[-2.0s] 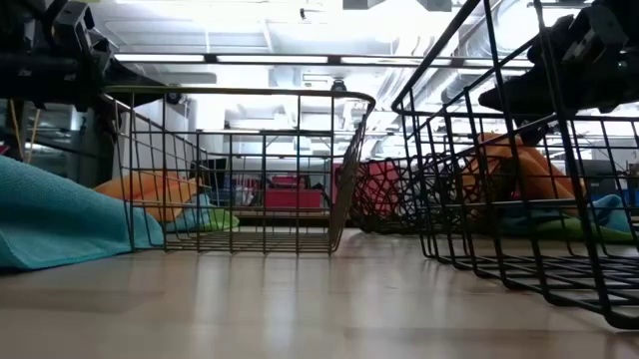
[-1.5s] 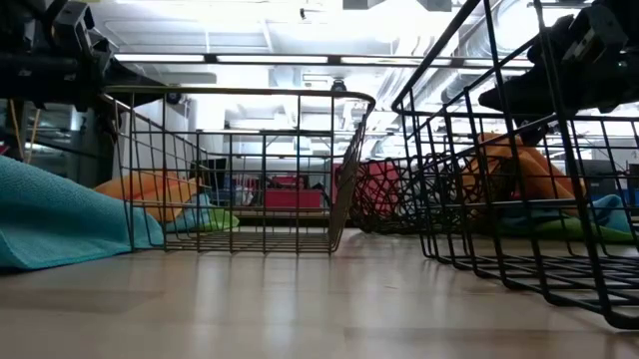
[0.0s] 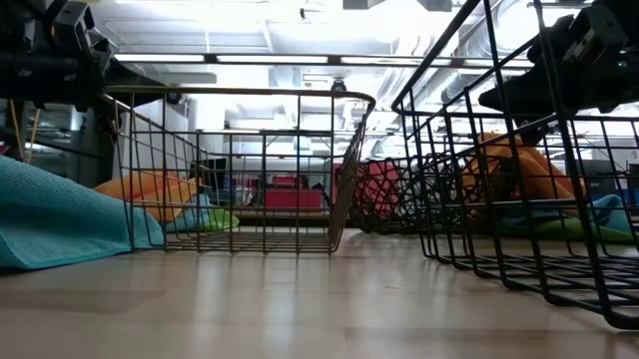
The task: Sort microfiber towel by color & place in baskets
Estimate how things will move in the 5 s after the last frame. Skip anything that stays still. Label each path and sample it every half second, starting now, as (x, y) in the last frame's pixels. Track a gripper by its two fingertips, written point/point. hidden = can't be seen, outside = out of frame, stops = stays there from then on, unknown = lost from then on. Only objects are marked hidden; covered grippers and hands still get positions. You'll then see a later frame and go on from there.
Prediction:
orange microfiber towel: (148, 193) (148, 193) (148, 193) (148, 193) (148, 193) (148, 193) (148, 193) (148, 193) (148, 193) (148, 193) (158, 155)
robot's left gripper: (173, 98)/(173, 98) (173, 98)/(173, 98) (173, 99)/(173, 98) (173, 97)/(173, 97) (169, 54)/(169, 53) (171, 35)/(180, 23) (132, 128)/(144, 132) (143, 148)/(154, 147) (146, 170)/(158, 170) (142, 177)/(152, 175) (140, 169)/(141, 169)

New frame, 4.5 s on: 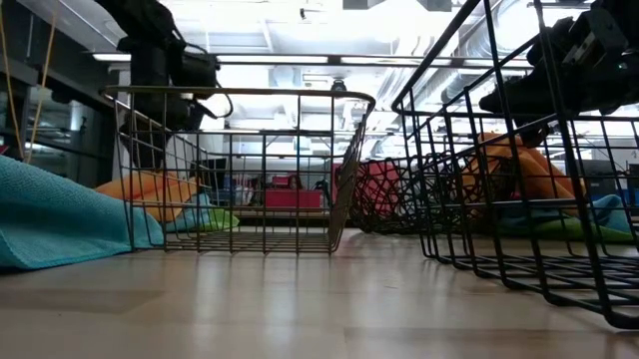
orange microfiber towel: (148, 193) (158, 155) (192, 108) (283, 60) (258, 110) (256, 115) (240, 134) (260, 197) stops
robot's left gripper: (142, 177)/(152, 175) (140, 169)/(141, 169) outside outside outside outside (238, 5)/outside (245, 81)/(240, 65) (243, 8)/outside (219, 20)/(218, 1) (211, 19)/outside
robot's right gripper: (469, 141)/(469, 142) (469, 142)/(469, 142) (469, 142)/(469, 142) (469, 142)/(469, 142) (469, 142)/(469, 142) (469, 143)/(469, 143) (465, 121)/(465, 121) (488, 10)/(488, 10) (464, 94)/(477, 100) (461, 152)/(486, 154) (467, 183)/(478, 178)

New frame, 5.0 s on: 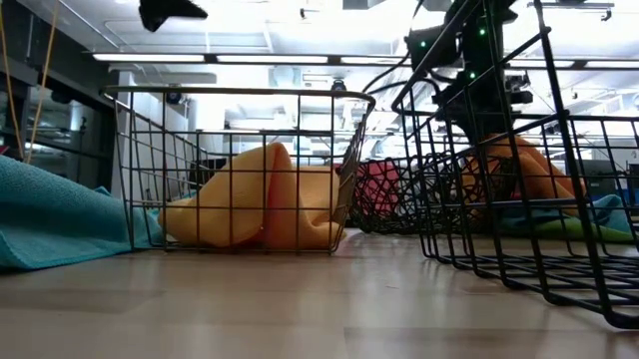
orange microfiber towel: (516, 177) (413, 35) (288, 18) (291, 58) (295, 98) (292, 125) (277, 133) (269, 133) stops
robot's left gripper: (211, 19)/outside outside outside outside outside outside outside outside outside outside outside
robot's right gripper: (467, 183)/(478, 178) outside outside (282, 46)/(282, 53) outside/(302, 31) outside/(296, 41) (328, 43)/(328, 97) outside/(370, 41) (421, 17)/(419, 55) (447, 23)/(437, 62) (432, 27)/(433, 65)

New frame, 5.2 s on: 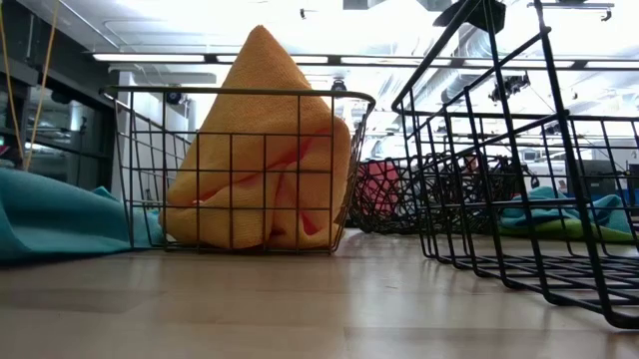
orange microfiber towel: hidden hidden hidden hidden hidden hidden (48, 118) (147, 90) (272, 55) (255, 114) (241, 163)
teal microfiber towel: (58, 217) (50, 191) stops
green towel with white tag: hidden hidden hidden hidden hidden hidden (8, 239) (51, 259) (105, 283) stops
robot's left gripper: outside outside outside outside outside outside outside outside outside (273, 86)/(275, 83) (257, 45)/(265, 22)
robot's right gripper: (426, 22)/(429, 61) (418, 14)/(423, 54) (418, 16)/(423, 55) (423, 26)/(428, 63) (417, 58)/(425, 89) (417, 74)/(423, 105) (430, 13)/(431, 53) (435, 1)/(435, 42) outside/(426, 17) outside outside

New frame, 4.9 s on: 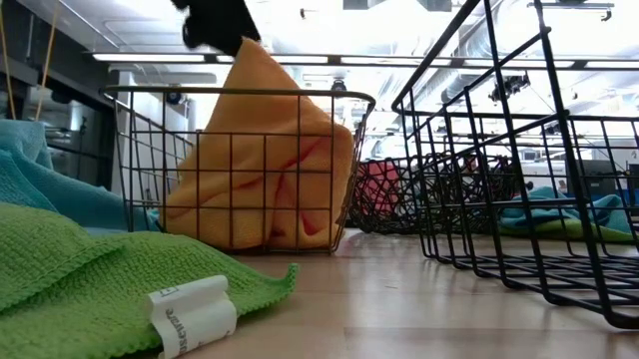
teal microfiber towel: (52, 194) (52, 194) (52, 196) (60, 160) (80, 62) (278, 53) (411, 83) (419, 152) (409, 194) stops
robot's left gripper: (257, 75)/(265, 61) (107, 55)/(105, 42) (18, 135)/(2, 120) (28, 195)/(9, 194) outside outside (404, 0)/(404, 0) (419, 64)/(423, 61) (396, 60)/(407, 47) (249, 68)/(260, 60) (125, 179)/(136, 179)
robot's right gripper: outside outside outside/(437, 16) outside/(428, 6) outside outside outside outside outside outside outside/(447, 7)

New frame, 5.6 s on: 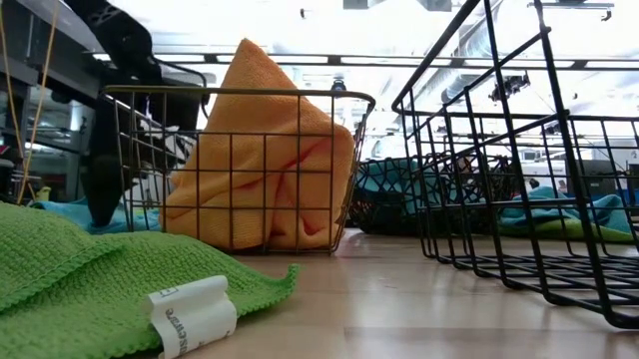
teal microfiber towel: (128, 213) (194, 148) (260, 83) (421, 75) (435, 150) (423, 168) stops
teal microfiber towel: (561, 209) (561, 209) (561, 209) (561, 209) (561, 209) (561, 209) (561, 209) (561, 209) (550, 184) (539, 160) (532, 145)
robot's left gripper: (101, 223)/(105, 228) (159, 129)/(159, 129) outside outside (404, 79)/(406, 79) (348, 68)/(355, 61) (298, 11)/(305, 2) (269, 1)/outside outside outside outside
robot's right gripper: outside/(446, 12) outside/(447, 13) outside outside outside (467, 16)/(485, 36) (518, 145)/(555, 153) (504, 180)/(538, 188) (506, 215)/(542, 219) (517, 205)/(519, 206) (497, 51)/(497, 51)

